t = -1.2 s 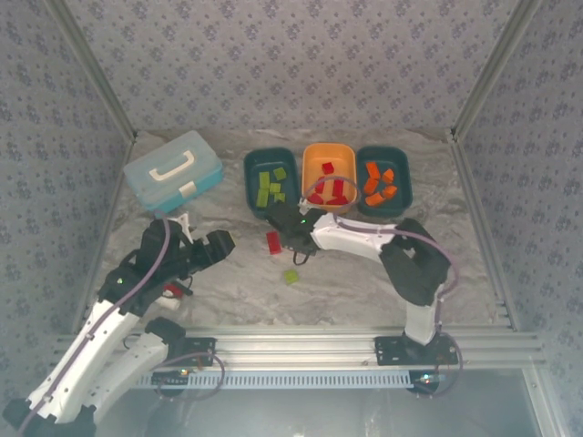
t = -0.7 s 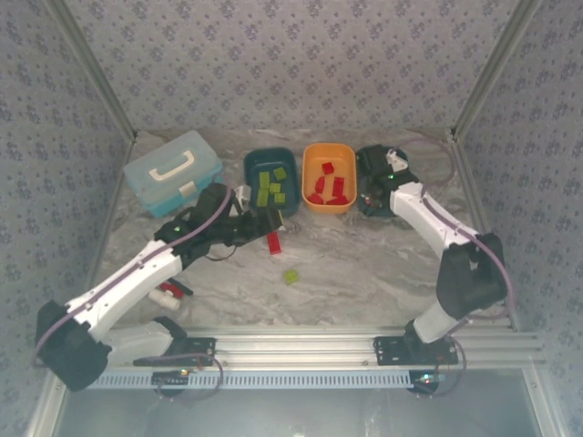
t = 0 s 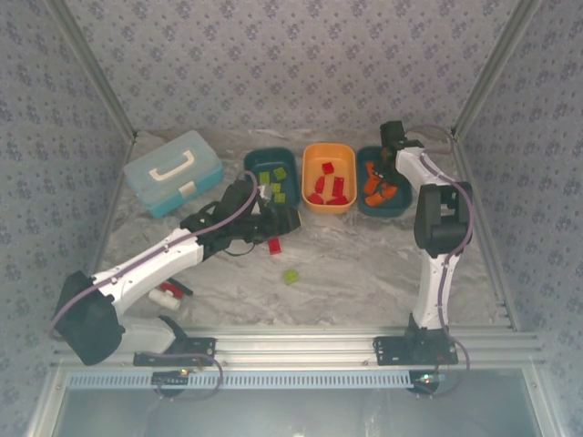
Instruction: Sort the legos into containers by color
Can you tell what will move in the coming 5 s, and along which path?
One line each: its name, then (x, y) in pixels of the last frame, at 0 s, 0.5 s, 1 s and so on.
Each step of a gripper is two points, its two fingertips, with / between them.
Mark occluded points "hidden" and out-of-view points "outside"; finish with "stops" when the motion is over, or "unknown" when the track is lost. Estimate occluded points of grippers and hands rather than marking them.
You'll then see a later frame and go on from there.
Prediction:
green lego brick: (291, 276) (291, 276) (291, 276) hidden hidden hidden hidden hidden hidden hidden (267, 168)
robot's left gripper: (278, 231)/(298, 222) (277, 230)/(297, 221) (270, 230)/(292, 220) (272, 270)/(296, 263) (279, 281)/(299, 277) (285, 278)/(295, 276) (270, 214)/(279, 210) (263, 167)/(271, 163) (266, 158)/(274, 155) (263, 166)/(271, 164) (260, 164)/(274, 161)
robot's right gripper: (383, 174)/(389, 178) (381, 177)/(394, 185) (373, 154)/(389, 162) (341, 244)/(361, 243) (344, 266)/(362, 266) (342, 267)/(361, 267) (316, 248)/(334, 248) (277, 233)/(297, 232) stops

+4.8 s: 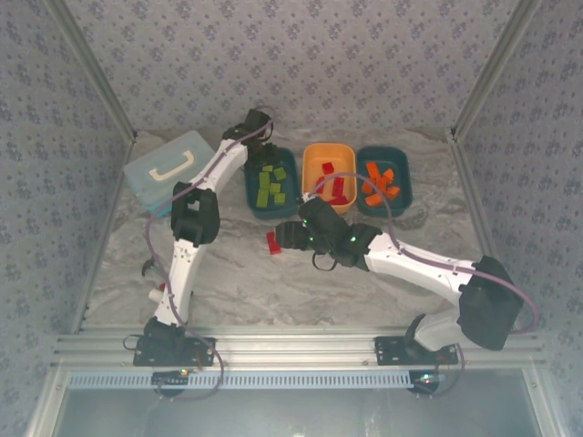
long red lego brick: (273, 242) (273, 242) (273, 242) (273, 242) hidden hidden hidden hidden hidden (311, 175) (311, 175)
robot's left gripper: (261, 164)/(274, 160) (252, 164)/(269, 159) (210, 207)/(231, 192) (212, 256)/(225, 245) (212, 271)/(224, 257) (217, 263)/(230, 246) (245, 214)/(263, 198) (257, 185)/(276, 171) (260, 181)/(282, 167) (178, 197)/(212, 183) (159, 222)/(191, 216)
robot's right gripper: (280, 232)/(300, 232) (270, 233)/(295, 232) (262, 241)/(283, 237) (267, 247)/(282, 243) (268, 248)/(278, 245) (281, 212)/(291, 211) (310, 172)/(320, 174) (308, 167)/(320, 171) (311, 169)/(328, 174) (375, 182)/(411, 190) (403, 216)/(435, 225)

